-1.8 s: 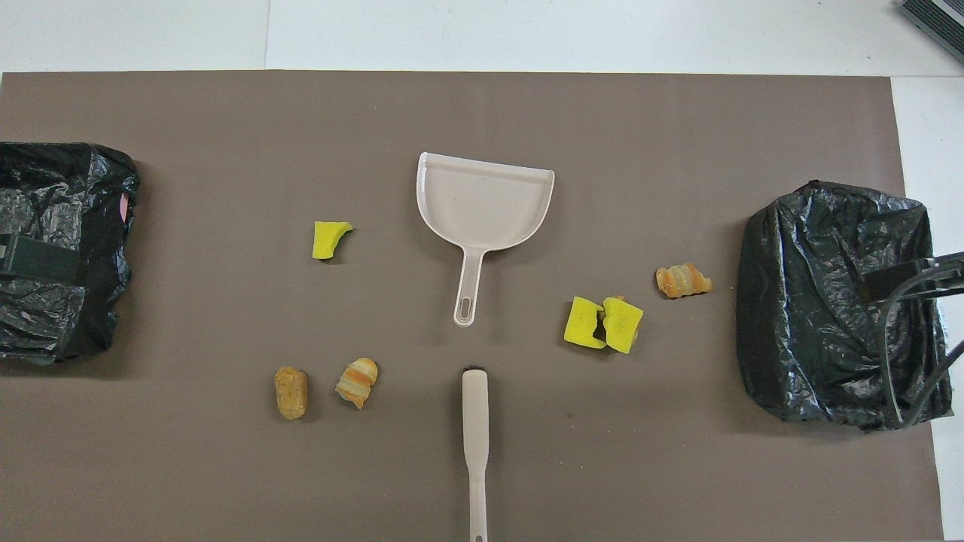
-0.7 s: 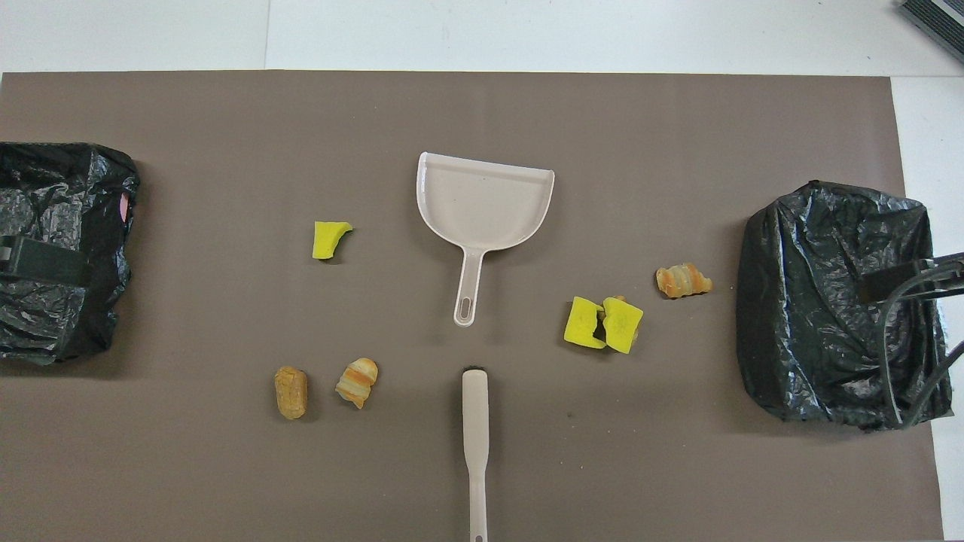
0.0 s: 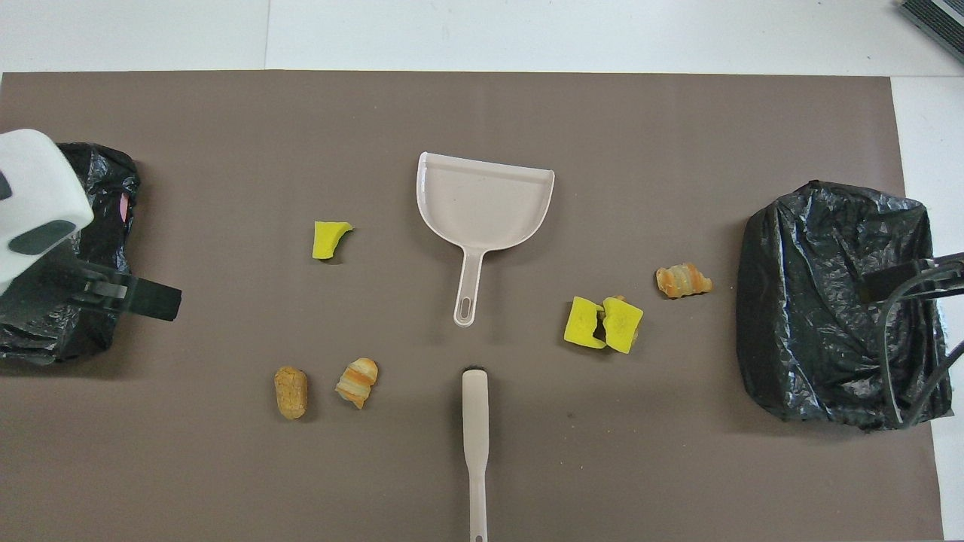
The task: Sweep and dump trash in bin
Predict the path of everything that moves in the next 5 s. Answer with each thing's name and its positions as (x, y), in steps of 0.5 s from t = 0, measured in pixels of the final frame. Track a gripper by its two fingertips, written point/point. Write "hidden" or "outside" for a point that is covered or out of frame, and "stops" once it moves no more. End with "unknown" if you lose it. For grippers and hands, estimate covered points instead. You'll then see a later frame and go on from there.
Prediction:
beige hand brush: (476, 453) (476, 453) (476, 453) (476, 453) (476, 453) (476, 453) (476, 453) (473, 452) (443, 428) (341, 330) (285, 228)
robot's left gripper: (166, 304)/(76, 286) (281, 348)/(199, 330) (386, 381)/(312, 366) (443, 415)/(375, 402) (485, 460)/(424, 452) (497, 494)/(438, 488) (500, 495)/(451, 492) (485, 495)/(467, 494) (456, 470)/(440, 469) (344, 359)/(327, 357) (278, 261)/(263, 254)
robot's right gripper: (950, 282)/(866, 292) (950, 282)/(866, 292) (951, 282)/(866, 292) (951, 282)/(867, 292) (952, 282)/(867, 292) (943, 286)/(860, 297) (914, 325)/(837, 337) (865, 334)/(789, 344) (835, 288)/(757, 293) (730, 254)/(655, 249) (605, 251)/(536, 238)

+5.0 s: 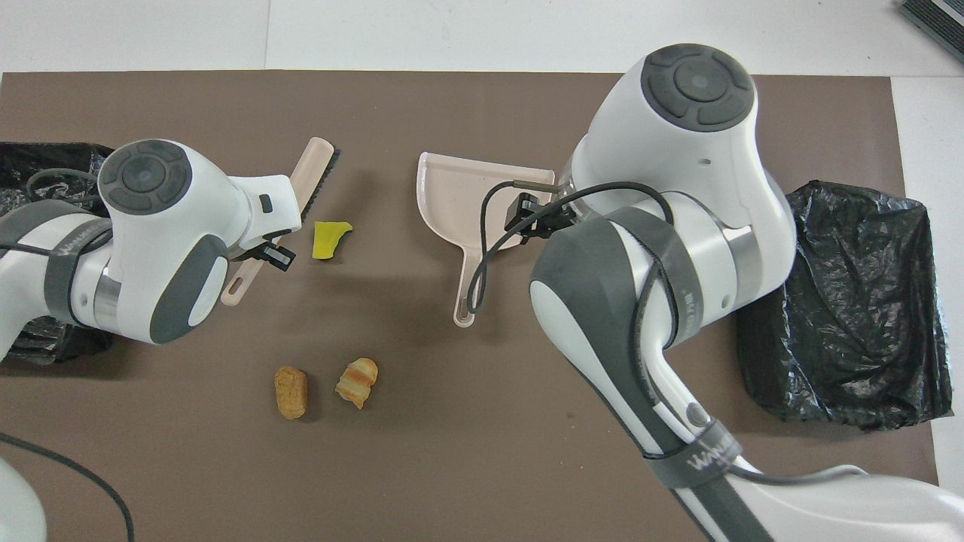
beige dustpan: (482, 220) (482, 220) (482, 220) (482, 220) (485, 219) (494, 223) (502, 220) (542, 213) (540, 264) (523, 327) (513, 341)
beige hand brush: (280, 218) (272, 207) (276, 213) (273, 261) (266, 315) (260, 345) (239, 366) (215, 414) (232, 441) (284, 437) (321, 423)
yellow sponge piece: (330, 238) (330, 238) (330, 238) (327, 275) (321, 326) (320, 347) (318, 340) (318, 340) (318, 340) (318, 340) (339, 331)
brown bread roll: (291, 391) (291, 391) (291, 391) (291, 391) (291, 391) (291, 391) (291, 391) (291, 391) (291, 391) (301, 390) (338, 379)
striped croissant: (357, 382) (357, 382) (357, 382) (357, 382) (357, 382) (357, 382) (357, 382) (357, 382) (357, 382) (357, 382) (379, 374)
robot's left gripper: (274, 255)/(260, 247) (244, 230)/(235, 219) (244, 239)/(237, 225) (238, 281)/(233, 268) (220, 332)/(215, 318) (222, 377)/(214, 363) (224, 406)/(209, 398) (220, 444)/(202, 444) (245, 468)/(227, 472) (304, 461)/(288, 467) (341, 449)/(326, 455)
robot's right gripper: (595, 250)/(528, 237) (511, 269)/(453, 254) (491, 274)/(437, 261) (497, 287)/(443, 273) (479, 284)/(458, 278) (487, 287)/(468, 282) (529, 283)/(508, 284) (599, 283)/(578, 292) (623, 310)/(608, 326) (625, 346)/(619, 367) (612, 353)/(608, 373)

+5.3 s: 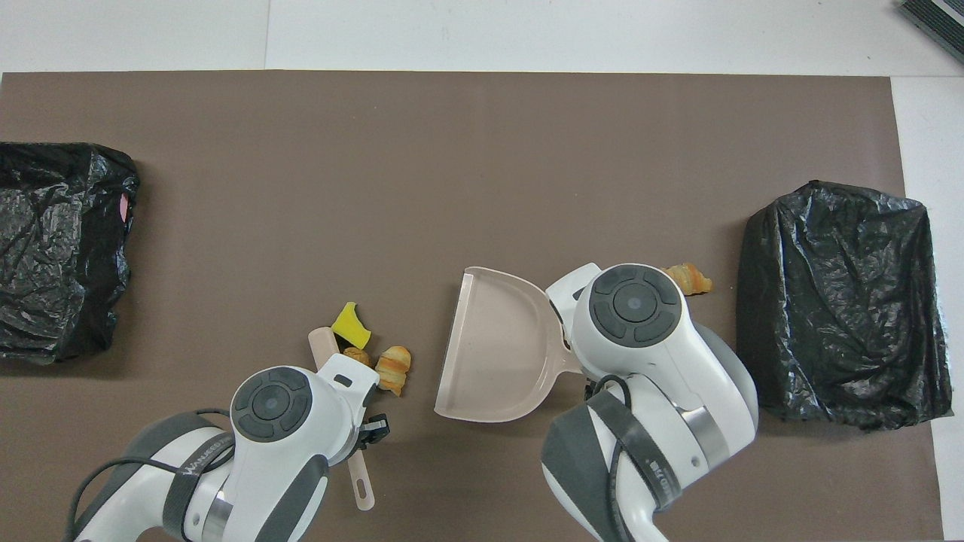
beige dustpan: (508, 348) (501, 358) (499, 360) (499, 360) (499, 360) (499, 360) (499, 360) (499, 360) (499, 360) (504, 353) (534, 328)
beige hand brush: (342, 416) (357, 413) (369, 419) (419, 430) (456, 414) (400, 374) (379, 369) (419, 400) (420, 402) (380, 410) (369, 447)
yellow sponge piece: (351, 325) (374, 322) (388, 322) (421, 325) (429, 330) (429, 330) (429, 330) (470, 351) (478, 352) (474, 344) (504, 318)
brown bread roll: (359, 373) (376, 370) (393, 373) (453, 382) (485, 381) (453, 381) (453, 380) (472, 384) (477, 388) (477, 382) (504, 357)
striped croissant: (392, 369) (407, 364) (425, 362) (484, 361) (514, 349) (514, 349) (514, 349) (516, 349) (517, 349) (522, 343) (553, 320)
robot's left gripper: (362, 440)/(347, 445) (374, 438)/(358, 442) (381, 442)/(365, 445) (433, 464)/(417, 465) (475, 454)/(458, 454) (413, 406)/(397, 405) (378, 396)/(363, 394) (415, 431)/(401, 426) (427, 432)/(412, 429) (386, 437)/(368, 435) (366, 479)/(348, 480)
robot's right gripper: (600, 356)/(596, 376) (591, 369)/(587, 389) (583, 373)/(578, 392) (585, 373)/(580, 392) (585, 373)/(580, 392) (585, 373)/(580, 392) (585, 373)/(580, 392) (585, 373)/(580, 392) (585, 373)/(580, 392) (585, 373)/(580, 392) (619, 354)/(612, 373)

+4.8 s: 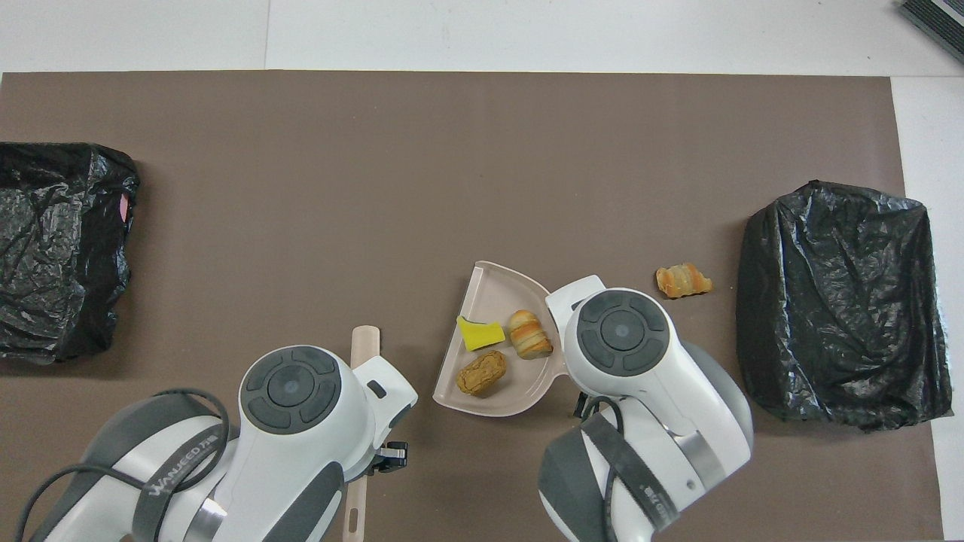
beige dustpan: (511, 343) (575, 301) (682, 268) (810, 269) (919, 280) (957, 289) (958, 289) (960, 298) (950, 307) (890, 301) (720, 265)
beige hand brush: (360, 431) (385, 476) (417, 501) stops
yellow sponge piece: (480, 333) (545, 292) (644, 260) (771, 266) (879, 282) (920, 292) (865, 303) (845, 305) (846, 301) hidden hidden
brown bread roll: (482, 372) (541, 332) (641, 304) (772, 307) (883, 319) (919, 331) (876, 336) (859, 334) (859, 334) hidden hidden
striped croissant: (529, 334) (595, 296) (695, 264) (822, 264) (928, 273) (960, 276) (897, 278) (878, 282) (880, 282) hidden hidden
robot's left gripper: (372, 462)/(354, 462) (392, 519)/(374, 520) outside outside (446, 528)/(413, 530) (444, 454)/(383, 450) (350, 355)/(279, 346) (250, 295)/(168, 288) (140, 288)/(47, 276) (142, 274)/(48, 261) (136, 272)/(41, 259)
robot's right gripper: (598, 363)/(592, 383) (677, 333)/(669, 353) (794, 297)/(786, 319) (932, 298)/(926, 321) outside outside outside outside outside outside (834, 317)/(817, 338)

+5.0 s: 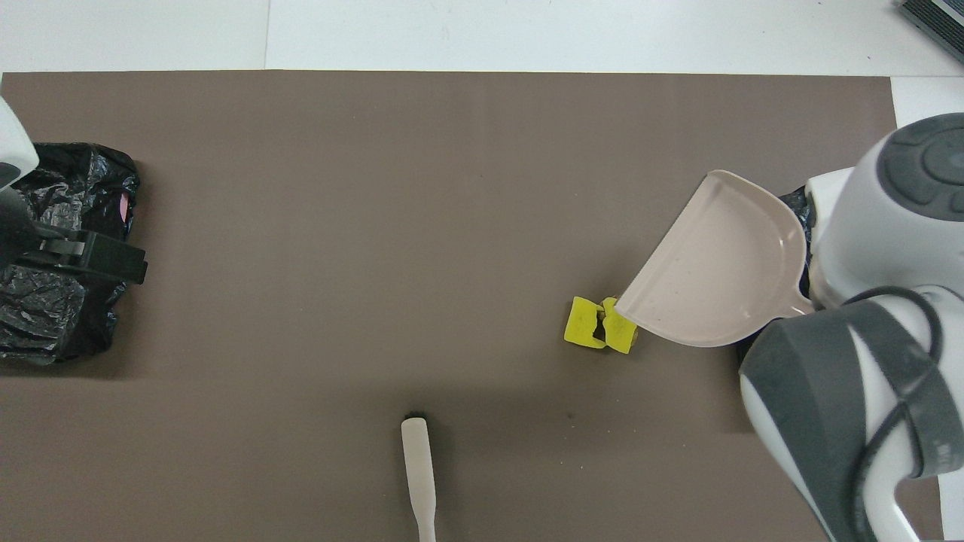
beige dustpan: (729, 268) (580, 227) (469, 215) (429, 232) stops
robot's left gripper: (136, 272)/(42, 259) (131, 270)/(37, 259) (127, 269)/(32, 258) (123, 268)/(28, 259) (122, 268)/(27, 259) (130, 251)/(37, 242) (235, 228)/(160, 214) (331, 231)/(264, 223) (413, 263)/(356, 257) (428, 273)/(373, 267) (435, 278)/(383, 271)
robot's right gripper: (848, 315)/(831, 337) (638, 300)/(617, 310) (476, 283)/(455, 282) (431, 296)/(411, 294) (430, 295)/(405, 293) (458, 302)/(397, 302) (476, 371)/(409, 378) (467, 495)/(402, 509) outside outside outside

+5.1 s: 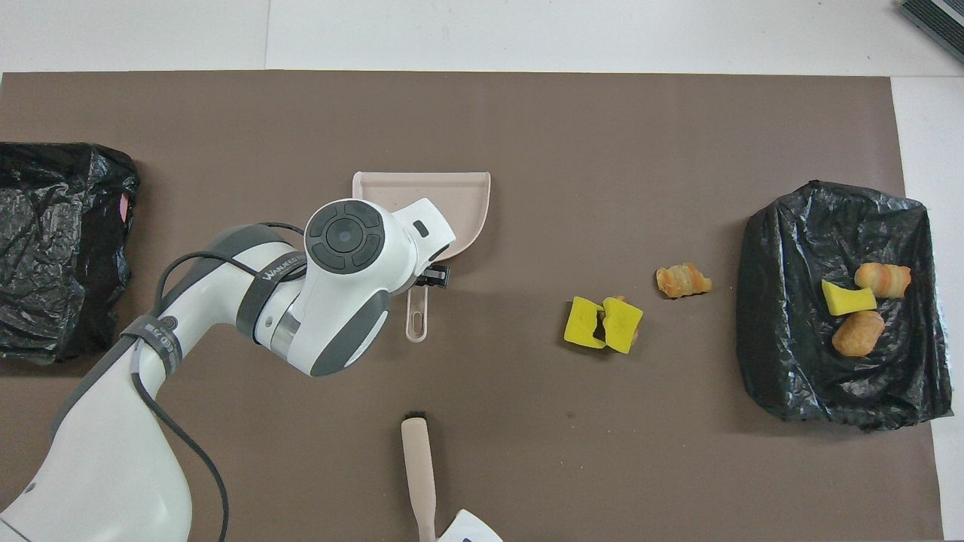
beige dustpan: (422, 235) (419, 228) (417, 222) (411, 241) (424, 263) (439, 289) (449, 324) (445, 333) stops
beige hand brush: (422, 500) (426, 492) (430, 483) (495, 462) (586, 411) (707, 345) (731, 317) (675, 335) (624, 355) (613, 359) (622, 352)
striped croissant: (682, 280) (682, 280) (682, 280) (682, 280) (682, 280) (682, 280) (681, 281) (647, 296) (601, 314) (587, 317) (583, 315)
yellow sponge piece: (583, 322) (583, 322) (583, 322) (583, 322) (583, 322) (583, 322) (583, 322) (578, 329) (544, 373) (532, 379) (532, 379)
yellow sponge piece: (622, 324) (622, 324) (622, 324) (622, 324) (622, 324) (622, 324) (622, 324) (618, 328) (590, 361) (575, 368) (574, 370)
robot's left gripper: (432, 277)/(385, 270) (417, 274)/(398, 271) (395, 277)/(378, 268) (362, 283)/(350, 267) (369, 299)/(361, 281) (384, 316)/(379, 297) (395, 348)/(392, 329) (390, 356)/(387, 337) (386, 360)/(383, 340) stops
robot's right gripper: outside outside outside (514, 540)/outside (603, 474)/(585, 474) (727, 399)/(709, 401) (761, 365)/(744, 369) (697, 384)/(681, 387) (642, 406)/(626, 410) (634, 409)/(618, 412) (652, 409)/(635, 410)

